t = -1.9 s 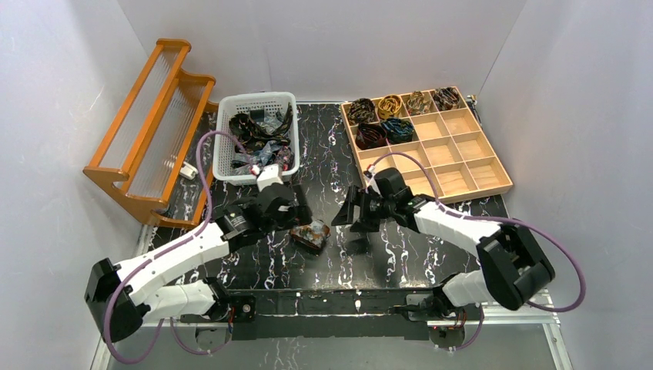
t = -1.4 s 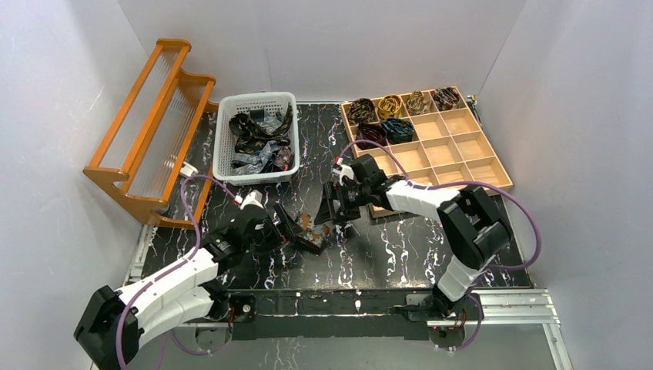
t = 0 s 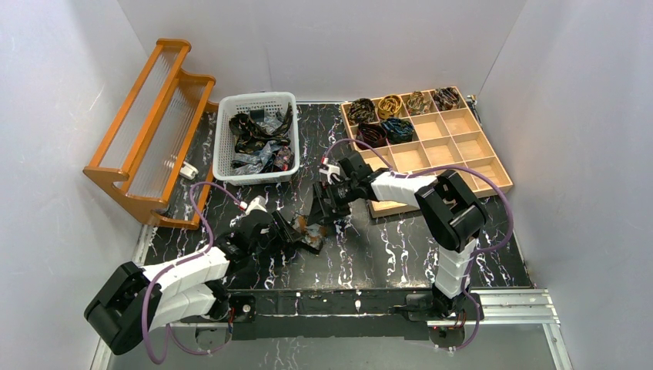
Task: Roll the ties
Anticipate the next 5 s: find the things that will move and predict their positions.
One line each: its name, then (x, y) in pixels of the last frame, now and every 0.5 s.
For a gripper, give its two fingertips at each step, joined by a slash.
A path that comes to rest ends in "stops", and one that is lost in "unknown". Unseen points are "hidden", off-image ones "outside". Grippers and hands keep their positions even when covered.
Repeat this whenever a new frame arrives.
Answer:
brown patterned rolled tie: (310, 234) (310, 234) (309, 235) (305, 238) (300, 240) (297, 239) stops
robot's left gripper: (291, 242)/(300, 237) (291, 242)/(300, 237) (292, 242)/(299, 238) (291, 243)/(297, 239) (290, 243)/(293, 241) (289, 242)/(291, 240) (288, 242)/(289, 241) (286, 243)/(289, 241) (278, 245)/(286, 239) (281, 244)/(286, 240) (289, 242)/(289, 242)
robot's right gripper: (308, 223)/(324, 222) (304, 218)/(319, 216) (302, 229)/(315, 230) (296, 232)/(310, 234) (294, 235)/(306, 238) stops

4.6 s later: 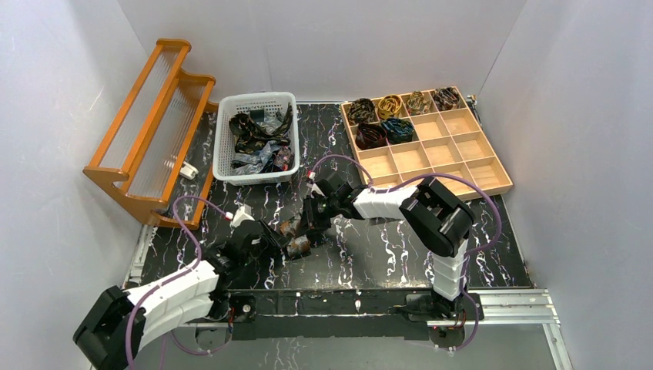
brown patterned rolled tie: (294, 238) (294, 240) (293, 240) (295, 237) (308, 221) (334, 177) (362, 171) (389, 165) (407, 160) stops
robot's left gripper: (284, 244)/(288, 242) (288, 243)/(288, 243) (289, 243)/(289, 243) (288, 242)/(289, 241) (280, 240)/(287, 235) (270, 237)/(290, 226) (263, 234)/(285, 223) stops
robot's right gripper: (296, 236)/(299, 236) (291, 237)/(301, 239) (291, 238)/(297, 240) (293, 236)/(298, 237) (304, 225)/(310, 225) (346, 166)/(351, 167) (401, 136)/(405, 137) (410, 145)/(414, 147) (409, 155)/(412, 157) stops

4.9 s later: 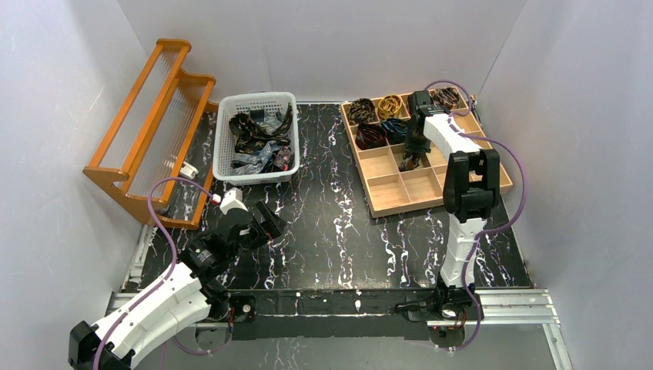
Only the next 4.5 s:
robot's left gripper: (263, 234)/(286, 224) (263, 234)/(286, 224) (263, 234)/(287, 224) (264, 234)/(287, 224) (264, 234)/(287, 224) (264, 233)/(288, 223) (264, 233)/(287, 223) (261, 221)/(287, 214) (257, 206)/(286, 203) (231, 172)/(260, 164)
robot's right gripper: (410, 156)/(414, 157) (407, 159)/(411, 160) (400, 159)/(416, 163) (397, 152)/(421, 157) (411, 144)/(425, 148) (412, 153)/(419, 155) (414, 158)/(418, 160) (412, 137)/(427, 143) (382, 150)/(399, 156) (362, 153)/(391, 152)

